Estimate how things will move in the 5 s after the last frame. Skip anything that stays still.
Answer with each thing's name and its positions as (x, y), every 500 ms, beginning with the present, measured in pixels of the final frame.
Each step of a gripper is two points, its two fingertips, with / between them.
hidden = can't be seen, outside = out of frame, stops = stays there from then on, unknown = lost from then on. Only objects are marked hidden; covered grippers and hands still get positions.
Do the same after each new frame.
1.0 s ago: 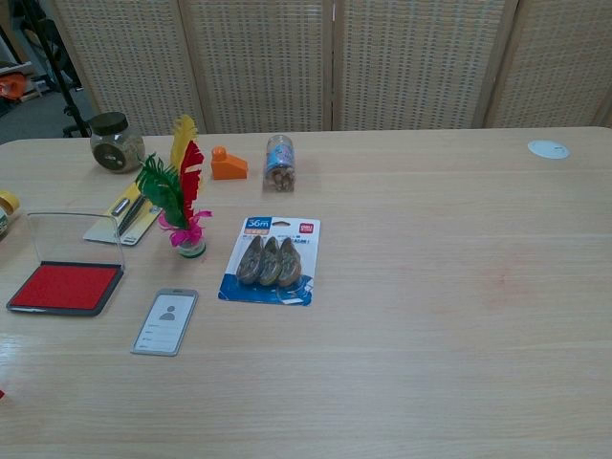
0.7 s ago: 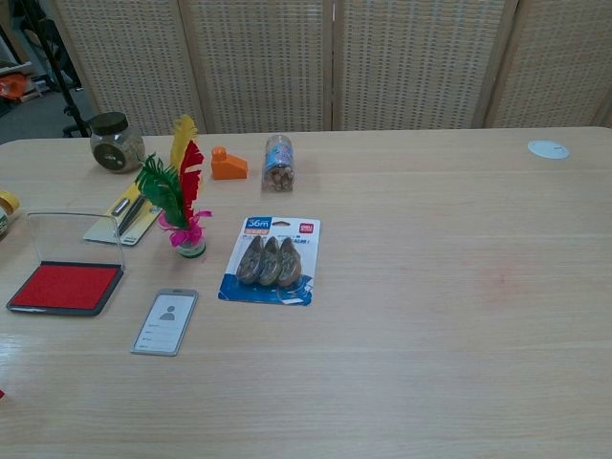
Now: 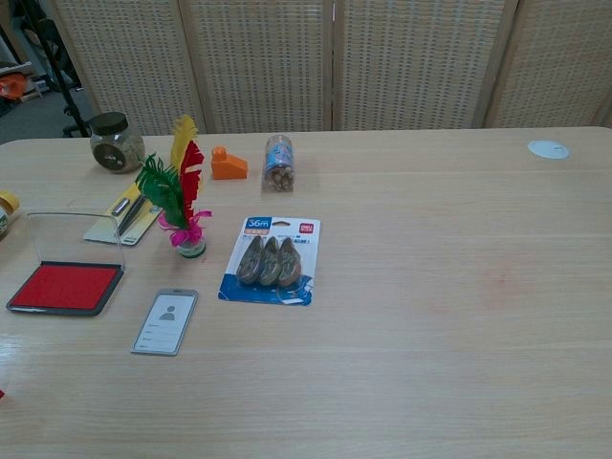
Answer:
white stamp with red base: (1, 393) (1, 393) (1, 393) (1, 393) (1, 393) (1, 369) (2, 309) (9, 253) (24, 248) (39, 265) (47, 269)
robot gripper: outside outside outside outside outside outside outside (6, 209)/(0, 218) (20, 228)/(12, 236) (35, 245)/(26, 254) (42, 250)/(33, 259)

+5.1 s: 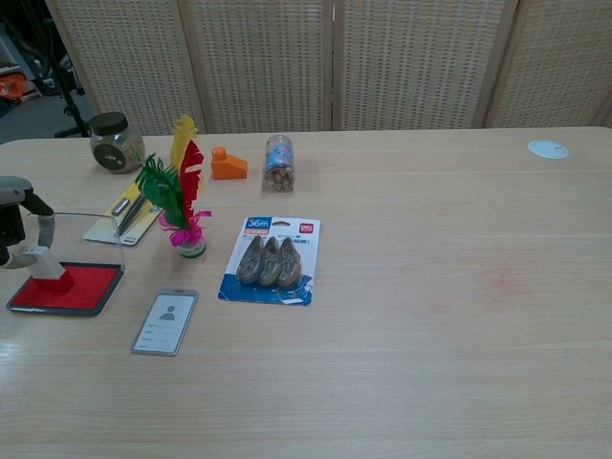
white stamp with red base: (48, 270) (48, 273) (48, 273) (45, 271) (30, 264) (12, 276) (13, 314) (19, 327) (22, 333) stops
robot gripper: (43, 251)/(34, 259) (45, 256)/(37, 266) (49, 259)/(41, 271) (46, 256)/(38, 268) (28, 244)/(19, 255) (7, 257)/(0, 269) (6, 296)/(1, 310) (13, 310)/(1, 323) (21, 315)/(5, 333) (28, 305)/(3, 333) outside

